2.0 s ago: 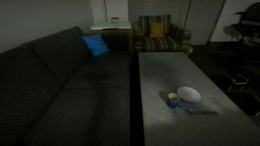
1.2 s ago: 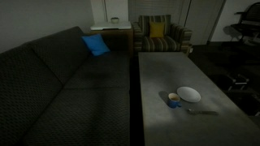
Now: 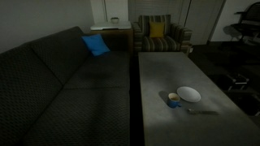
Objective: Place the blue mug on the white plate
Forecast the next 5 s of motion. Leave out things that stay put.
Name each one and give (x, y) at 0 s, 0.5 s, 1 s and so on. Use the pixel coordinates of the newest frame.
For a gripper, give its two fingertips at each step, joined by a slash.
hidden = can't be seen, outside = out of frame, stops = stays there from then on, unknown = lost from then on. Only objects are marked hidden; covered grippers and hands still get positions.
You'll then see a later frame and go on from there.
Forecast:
gripper: outside outside outside (256, 28)/(251, 37) (229, 42)/(224, 50) (214, 50)/(208, 58) (206, 54)/(203, 62) (193, 70)/(190, 79) (188, 77)/(183, 85) (187, 82)/(180, 89) (189, 92)/(181, 99)

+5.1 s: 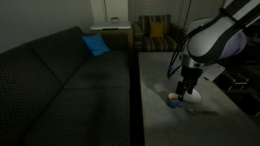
gripper: (189, 94)/(181, 100) (187, 94)/(179, 101) (183, 99)/(174, 104) (182, 97)/(173, 102) (184, 100)/(175, 106) (182, 104)/(175, 109) (182, 105)/(176, 109) (182, 106)/(177, 109) (182, 105)/(178, 109) (182, 106)/(179, 109) (181, 107)/(180, 108)

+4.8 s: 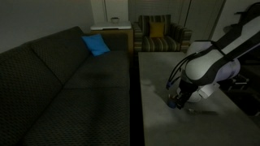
blue mug: (173, 101) (172, 101) (171, 99) (171, 93) (179, 87) (185, 85) (187, 86) (189, 88) (190, 89) (191, 89) (192, 90)
gripper: (181, 107)/(179, 108) (181, 107)/(179, 108) (179, 105)/(178, 106) (179, 98)/(178, 99) (185, 91)/(184, 92) (194, 89)/(192, 90) (195, 91)/(194, 92) (196, 94)/(195, 95) (197, 96)/(195, 97) (197, 96)/(195, 97) (200, 96)/(199, 96)

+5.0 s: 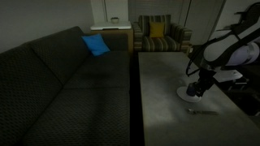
gripper: (200, 96)/(199, 96) (201, 96)/(199, 97) (200, 97)/(198, 97) (198, 97)/(197, 97) (198, 98)/(197, 98) (199, 99)/(197, 99) (198, 98)/(196, 98) (198, 98)/(196, 98) (198, 99)/(196, 99) (200, 100)/(197, 100) (201, 102)/(197, 102)

